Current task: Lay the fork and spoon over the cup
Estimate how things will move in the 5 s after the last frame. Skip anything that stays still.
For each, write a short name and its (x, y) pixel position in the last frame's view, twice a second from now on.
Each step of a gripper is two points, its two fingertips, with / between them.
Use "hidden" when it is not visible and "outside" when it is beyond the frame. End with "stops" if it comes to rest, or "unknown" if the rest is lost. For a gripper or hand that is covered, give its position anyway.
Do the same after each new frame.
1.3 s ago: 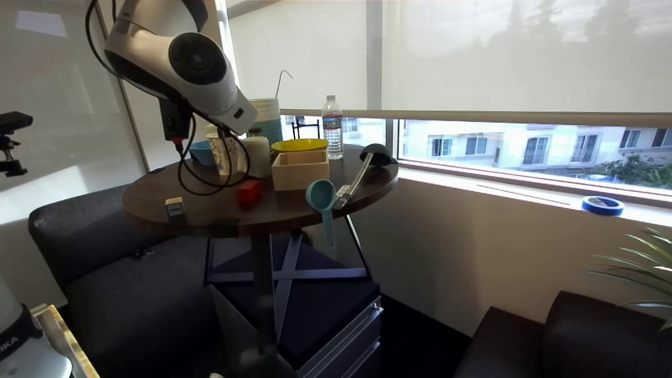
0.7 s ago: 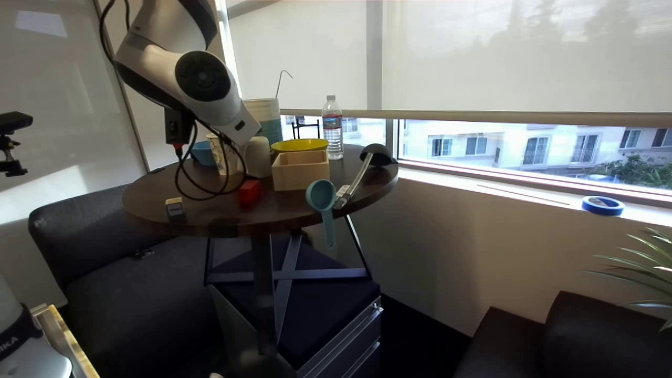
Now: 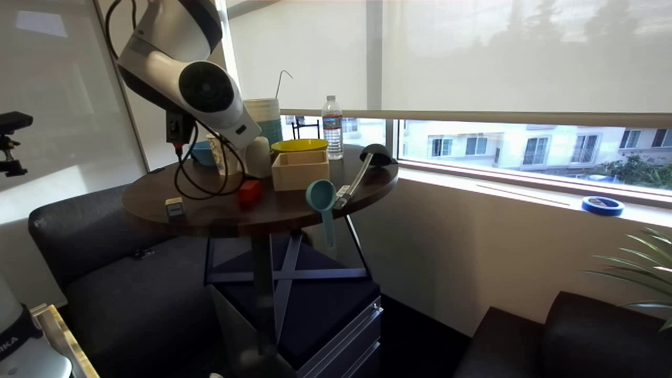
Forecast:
gripper: (227, 123)/(227, 122) (229, 124)/(229, 123) (227, 127)/(227, 126) (227, 130)/(227, 129) (227, 133)/(227, 132) (227, 134)/(227, 132) (227, 134)/(227, 133) (227, 137)/(228, 131) (227, 145)/(229, 121) (228, 119)/(220, 86) (213, 90)/(192, 63)

